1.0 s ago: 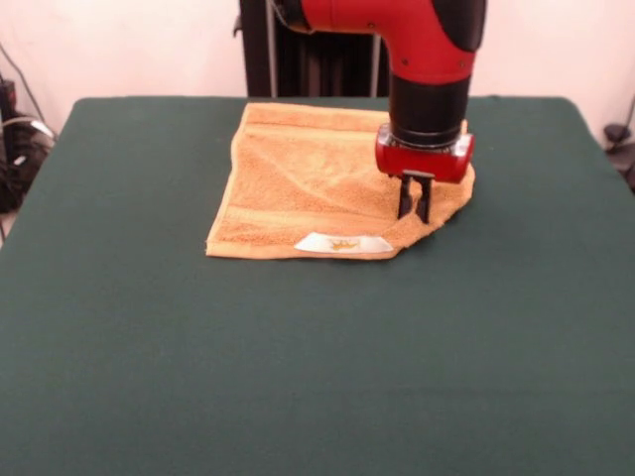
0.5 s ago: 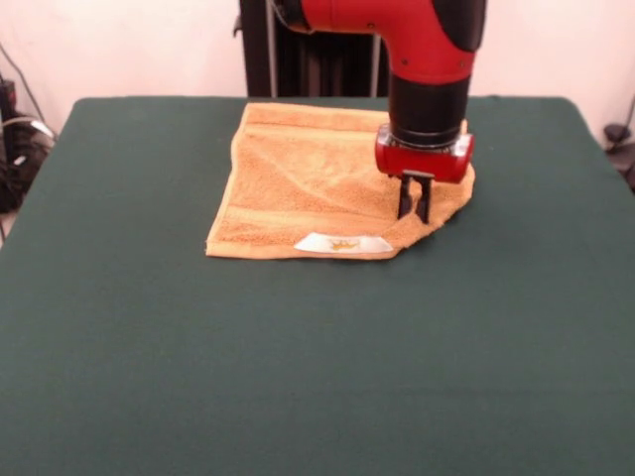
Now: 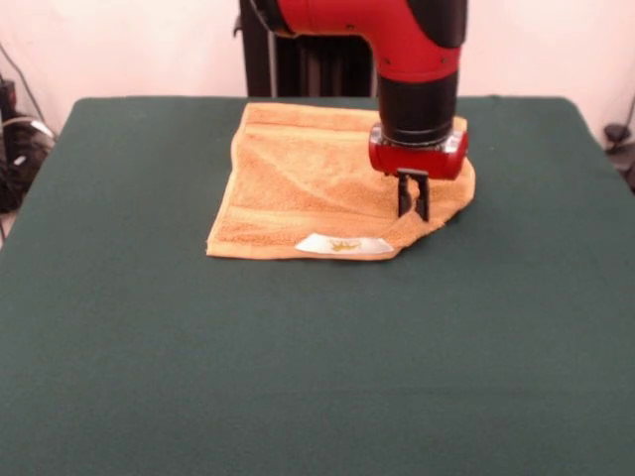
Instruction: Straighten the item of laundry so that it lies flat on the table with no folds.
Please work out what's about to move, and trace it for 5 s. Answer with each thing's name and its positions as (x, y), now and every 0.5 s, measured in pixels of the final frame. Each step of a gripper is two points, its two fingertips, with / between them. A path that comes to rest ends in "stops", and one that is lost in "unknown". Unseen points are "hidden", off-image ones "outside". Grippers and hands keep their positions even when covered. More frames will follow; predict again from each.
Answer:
orange towel: (340, 180) (355, 183) (377, 187) (382, 189) (379, 188) (382, 178) (399, 167) (410, 158) (424, 169) stops
gripper: (416, 218)/(415, 218) (437, 208)/(436, 208) (469, 199)/(468, 199) (476, 204)/(475, 204) (467, 201)/(466, 202) (473, 154)/(472, 154) (484, 108)/(484, 109) (492, 87)/(492, 88) (505, 84)/(494, 116) (508, 101)/(496, 133) (490, 155)/(471, 182)

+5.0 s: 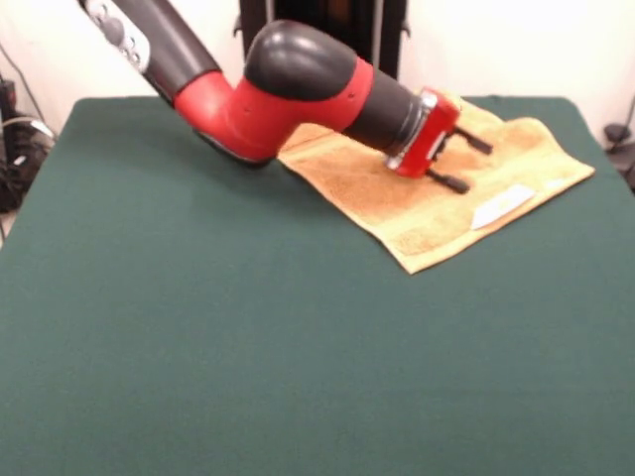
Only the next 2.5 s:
orange towel: (424, 169) (421, 169) (400, 168) (386, 168) stops
gripper: (490, 154)/(472, 182) (493, 161)/(469, 182) (436, 163)/(407, 177) (380, 147)/(348, 154) (357, 140)/(323, 144) (327, 117)/(291, 117)

